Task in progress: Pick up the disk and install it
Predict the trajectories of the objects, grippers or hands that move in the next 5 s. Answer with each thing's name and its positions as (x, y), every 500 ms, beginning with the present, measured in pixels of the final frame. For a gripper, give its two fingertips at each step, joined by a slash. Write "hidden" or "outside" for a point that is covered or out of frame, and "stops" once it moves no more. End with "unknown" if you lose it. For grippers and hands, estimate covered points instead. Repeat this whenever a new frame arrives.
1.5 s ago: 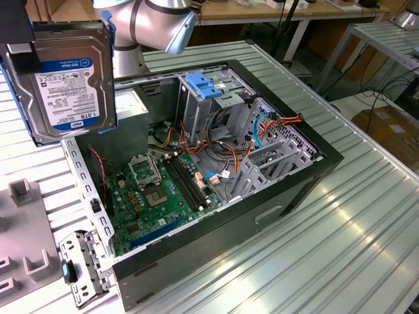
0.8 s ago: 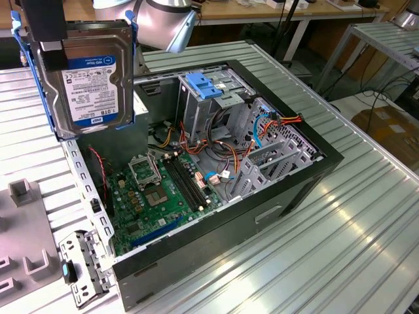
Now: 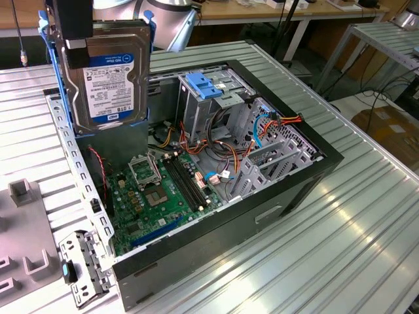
hard disk in blue caddy: (102, 77) (113, 75) (125, 73) (136, 72) (147, 71) (158, 69) (169, 68) (172, 67) (173, 68) (176, 72) (181, 77)
gripper: (75, 53)/(81, 66) (86, 52)/(92, 65) (100, 51)/(107, 63) (110, 50)/(117, 62) (124, 48)/(132, 60) (143, 46)/(151, 58) (149, 46)/(157, 57) (149, 46)/(158, 57) (150, 46)/(158, 57) (153, 50)/(161, 61) (159, 57)/(168, 69)

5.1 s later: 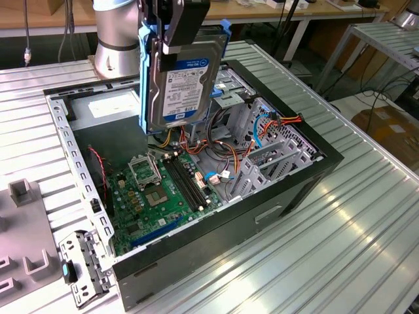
hard disk in blue caddy: (182, 78) (193, 88) (203, 98) (215, 101) (227, 99) (241, 100) (251, 106) (261, 110) (272, 109) (278, 109) (283, 110)
gripper: (160, 59)/(169, 71) (170, 71)/(180, 84) (182, 79)/(192, 93) (194, 78)/(205, 91) (211, 75)/(223, 87) (227, 76)/(239, 88) (236, 84)/(249, 98) (244, 89)/(257, 102) (258, 87)/(271, 100) (266, 86)/(279, 98) (270, 89)/(283, 101)

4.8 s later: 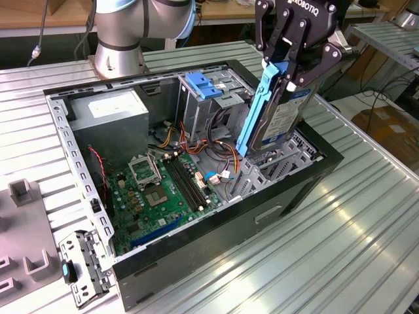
hard disk in blue caddy: (282, 109) (284, 110) (287, 111) (289, 112) (292, 112) (291, 113) (290, 114) (289, 115) (289, 116) (288, 118) (287, 120)
gripper: (269, 88)/(282, 100) (272, 90)/(285, 102) (279, 90)/(292, 102) (284, 90)/(297, 102) (284, 92)/(297, 104) (286, 94)/(298, 105) (284, 96)/(297, 107) (283, 97)/(296, 108) (282, 97)/(294, 108) (279, 100)/(291, 111) (279, 103)/(291, 115)

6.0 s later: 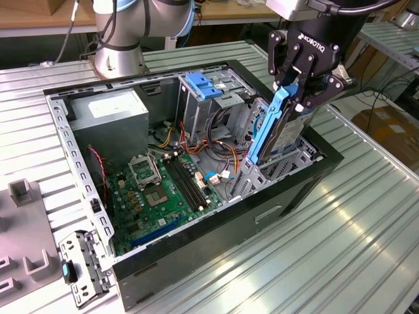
hard disk in blue caddy: (286, 125) (285, 126) (284, 128) (284, 129) (283, 131) (282, 132) (280, 135) (278, 139) (276, 142) (274, 145) (272, 148)
gripper: (278, 106)/(290, 117) (277, 108)/(289, 119) (277, 109)/(288, 121) (276, 111)/(287, 122) (276, 111)/(287, 123) (275, 113)/(286, 125) (272, 118)/(283, 129) (270, 123)/(281, 134) (268, 126)/(279, 138) (266, 130)/(277, 141) (265, 133)/(275, 144)

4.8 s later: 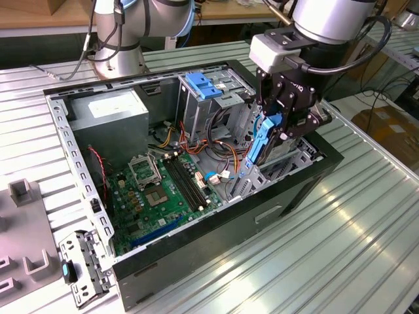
hard disk in blue caddy: (273, 147) (271, 150) (269, 153) (268, 155) (268, 155) (268, 155) (267, 156) (264, 163) (261, 170) stops
gripper: (265, 132)/(275, 143) (263, 136)/(273, 147) (261, 140)/(270, 151) (260, 142)/(270, 153) (260, 142)/(269, 153) (260, 142)/(269, 153) (260, 142)/(269, 153) (259, 141)/(271, 155) (263, 147)/(265, 149) stops

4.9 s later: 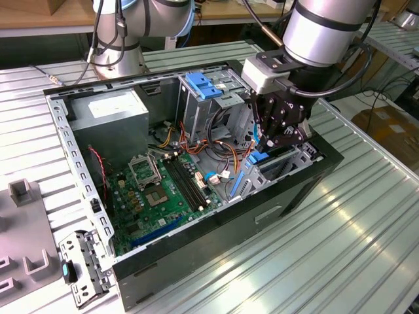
gripper: (264, 148)/(264, 148) (264, 148)/(264, 149) (264, 148)/(264, 149) (268, 147)/(269, 147) (275, 144)/(275, 144) (277, 141)/(277, 142) (280, 140)/(281, 140) (287, 136)/(288, 136) (291, 132)/(291, 133) (293, 128)/(293, 128) (294, 127)/(294, 127)

